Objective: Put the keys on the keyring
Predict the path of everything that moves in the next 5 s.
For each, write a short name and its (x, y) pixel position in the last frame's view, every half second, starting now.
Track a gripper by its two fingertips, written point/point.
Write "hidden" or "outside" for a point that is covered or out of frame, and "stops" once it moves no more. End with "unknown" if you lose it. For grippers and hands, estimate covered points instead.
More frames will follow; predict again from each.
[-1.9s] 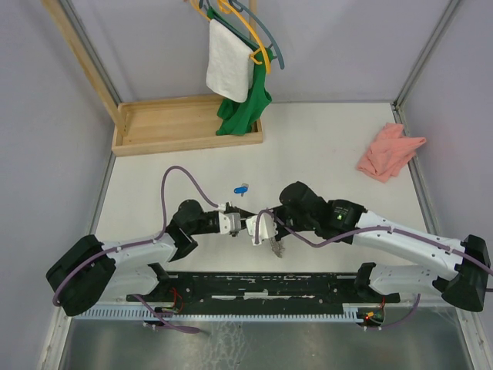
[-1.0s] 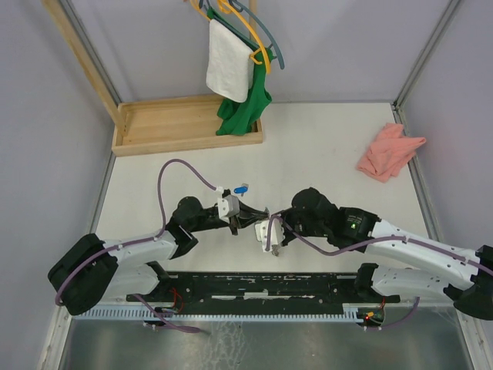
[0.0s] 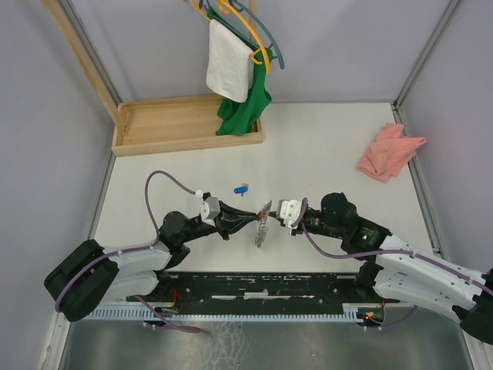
key with red tag: (260, 217) (261, 219) (264, 214) (264, 212) (264, 208) (262, 210) (258, 207) (259, 211) (262, 209) (265, 207) (266, 205)

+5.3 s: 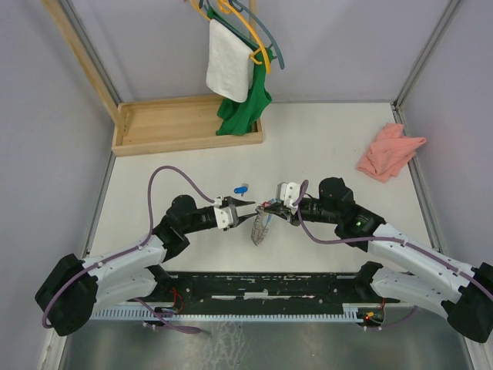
key with red tag: (266, 205) (266, 205) (265, 205) (261, 204) (254, 201) (258, 199) (258, 201) (256, 203) (257, 208) stops
robot's left gripper: (255, 203)/(257, 212) (254, 201)/(256, 212) (259, 203)/(260, 208) (257, 209)/(257, 209) (262, 214)/(264, 219) (252, 205)/(256, 214) (248, 195)/(252, 206) (258, 196)/(259, 210) (261, 205)/(261, 212) (260, 214)/(260, 218) (256, 208)/(258, 218)

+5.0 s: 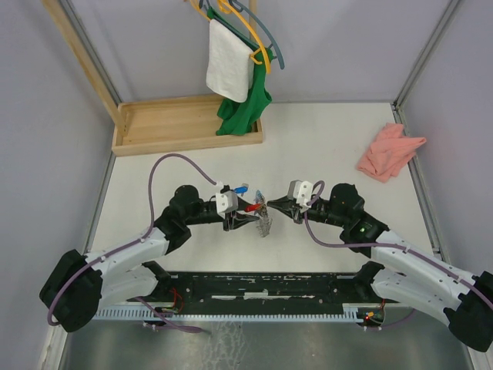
large metal keyring with blue handle: (263, 214) (277, 237) (279, 244) (279, 244) (279, 244) (278, 243) (276, 241) (272, 237) (270, 231) (270, 226) (271, 218)
key with red tag: (254, 207) (268, 218) (260, 217) (260, 217) (260, 217) (259, 216) (258, 215) (253, 213) (248, 216) (244, 211) (242, 213)
robot's left gripper: (258, 209)/(259, 217) (251, 199)/(254, 211) (242, 199)/(251, 210) (239, 217)/(249, 222) (244, 230)/(253, 231) (245, 230)/(255, 231) (241, 229)/(251, 229) (242, 226)/(251, 225) (246, 223)/(253, 223) (246, 223)/(253, 223) (236, 211)/(244, 213)
robot's right gripper: (267, 203)/(267, 203) (267, 201)/(267, 201) (263, 200)/(265, 196) (260, 210)/(265, 204) (277, 228)/(287, 219) (287, 237)/(299, 230) (286, 231)/(290, 228) (280, 221)/(284, 218) (277, 214)/(280, 210) (271, 208)/(271, 208) (272, 205)/(272, 205)

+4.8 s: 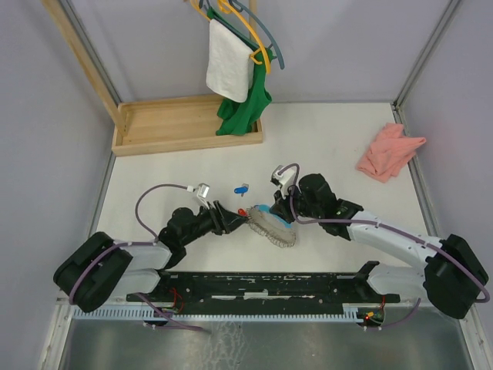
large metal keyring with blue handle: (272, 225) (269, 208) (266, 196) (262, 192) (262, 192) (264, 191) (263, 199) (259, 207) (255, 215) (253, 221) (253, 221)
key with red tag: (242, 213) hidden hidden hidden hidden hidden hidden hidden hidden (269, 220) (274, 226)
robot's left gripper: (239, 217)/(247, 217) (234, 207)/(242, 212) (235, 203)/(241, 208) (244, 188)/(247, 192) (251, 189)/(252, 190) (252, 189)/(252, 189) (253, 197)/(253, 197) (251, 216)/(251, 216) stops
robot's right gripper: (270, 209)/(270, 209) (272, 198)/(272, 198) (272, 176)/(272, 176) (272, 173)/(272, 173) (272, 173)/(272, 173) (277, 187)/(284, 181) (289, 191)/(307, 177) (287, 202)/(306, 188) (276, 213)/(291, 206) (265, 214)/(275, 211) (269, 217)/(275, 215)

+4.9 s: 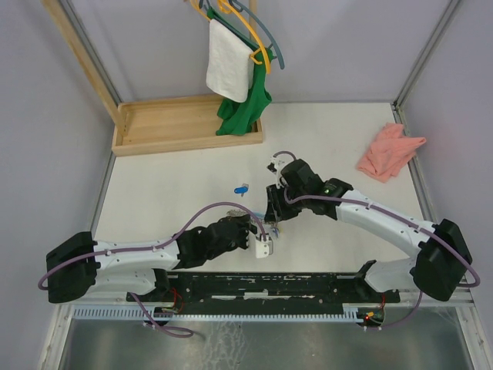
large metal keyring with blue handle: (253, 221) (253, 221) (253, 221) (255, 222) (259, 212) (258, 202) (259, 202) (258, 202) (259, 206) (263, 217) (264, 227)
key with red tag: (273, 225) (278, 230) (276, 230) (277, 228) (280, 214) hidden hidden hidden hidden (282, 220) hidden
robot's left gripper: (249, 217)/(249, 217) (249, 217)/(249, 217) (249, 217)/(249, 217) (251, 217)/(251, 217) (250, 207)/(250, 207) (245, 197)/(245, 197) (245, 198)/(245, 198) (246, 199)/(246, 199) (245, 201)/(245, 201) (254, 217)/(255, 219) (249, 216)/(254, 224)
robot's right gripper: (267, 218)/(273, 216) (285, 214)/(292, 212) (280, 219)/(288, 217) (279, 232)/(286, 226) (278, 230)/(283, 222) (271, 217)/(277, 208) (270, 205)/(274, 200) (272, 202)/(272, 202) (278, 200)/(278, 200) (282, 202)/(282, 202) (280, 209)/(280, 209)

